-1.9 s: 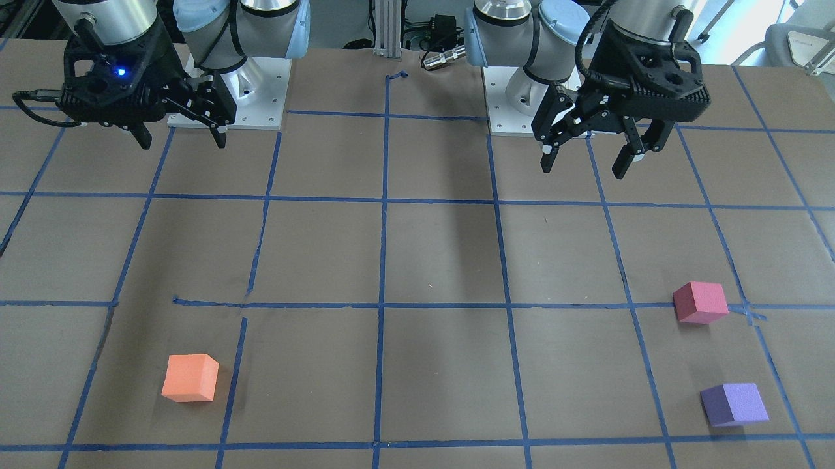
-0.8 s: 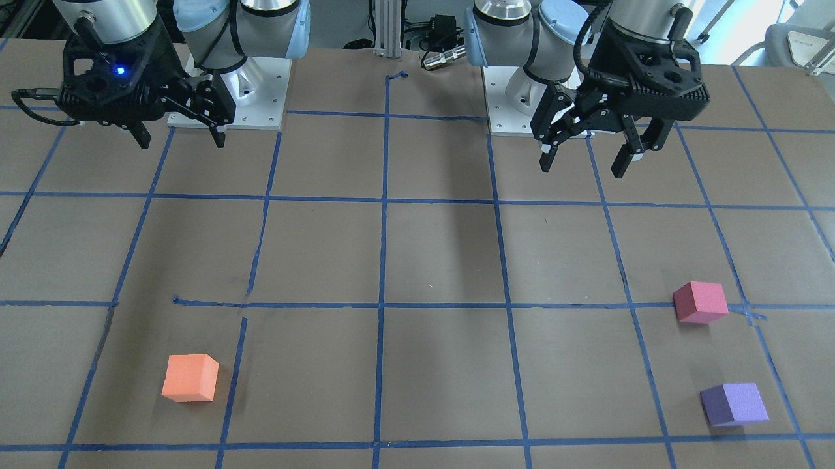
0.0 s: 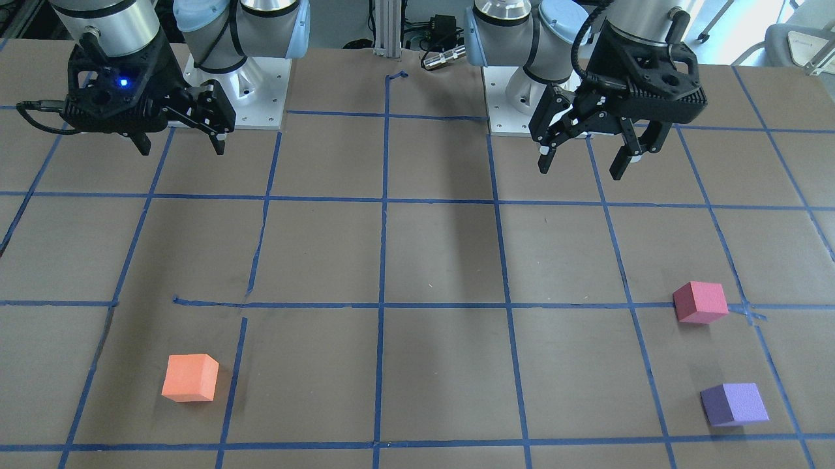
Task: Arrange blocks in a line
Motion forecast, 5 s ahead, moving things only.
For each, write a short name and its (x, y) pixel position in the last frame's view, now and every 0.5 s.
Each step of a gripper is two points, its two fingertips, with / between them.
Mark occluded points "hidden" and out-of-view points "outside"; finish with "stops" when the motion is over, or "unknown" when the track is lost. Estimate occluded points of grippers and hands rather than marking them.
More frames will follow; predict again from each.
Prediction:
orange block: (190, 378) (190, 378) (190, 378) (190, 378) (190, 378) (190, 378) (198, 379) (220, 382) (327, 369) (392, 363) (414, 362)
robot's right gripper: (218, 150)/(148, 151) (217, 216)/(148, 220) (216, 296)/(150, 303) (214, 357)/(153, 363) (206, 377)/(148, 380) (212, 378)/(156, 381) (204, 383)/(170, 386) (242, 380)/(206, 382) (347, 359)/(315, 358) (416, 360)/(385, 358) (427, 358)/(397, 356)

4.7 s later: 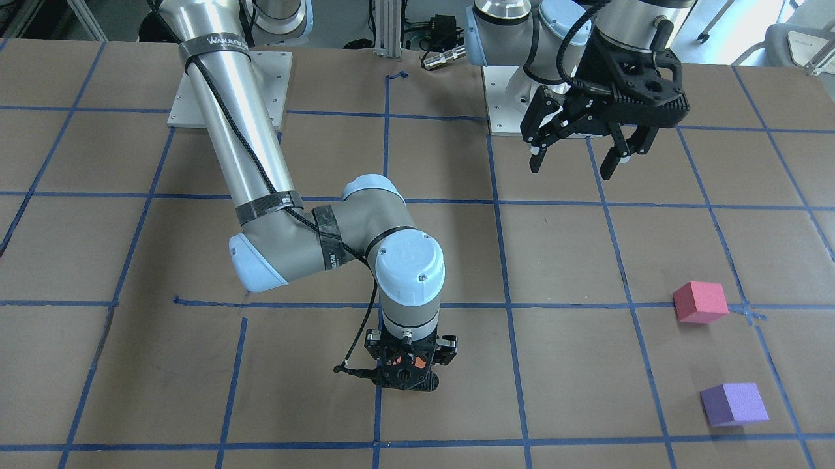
orange block: (412, 362) (415, 363) (417, 363) (417, 363) (417, 363) (417, 363) (417, 363) (421, 365) (432, 370) (443, 374) (542, 370)
robot's left gripper: (600, 177)/(536, 171) (599, 178)/(535, 171) (599, 176)/(535, 170) (606, 171)/(541, 165) (606, 184)/(543, 184) (549, 244)/(489, 247) (466, 318)/(408, 319) (443, 358)/(390, 356) (439, 373)/(392, 371) (443, 382)/(414, 382) (559, 395)/(529, 399)
robot's right gripper: (423, 359)/(393, 358) (435, 356)/(395, 354) (439, 343)/(388, 340) (381, 322)/(320, 326) (251, 281)/(180, 294) (210, 230)/(140, 241) (212, 218)/(142, 228) (209, 212)/(139, 222) (212, 207)/(141, 218) (213, 206)/(142, 217) (218, 177)/(150, 188)

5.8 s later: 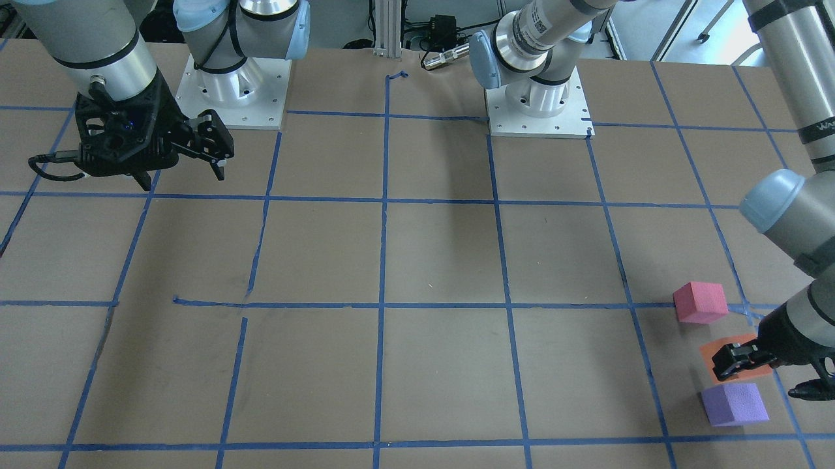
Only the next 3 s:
orange block: (735, 358) (735, 355) (734, 352) (724, 353) (719, 353) stops
robot's left gripper: (745, 372)/(717, 376) (764, 360)/(737, 363) (744, 364)/(719, 366) (732, 366)/(708, 368) (730, 362)/(697, 364) (746, 353)/(703, 356) (753, 285)/(697, 281)
robot's right gripper: (218, 176)/(150, 186) (218, 175)/(150, 185) (216, 172)/(149, 182) (204, 153)/(133, 160) (218, 139)/(148, 148) stops

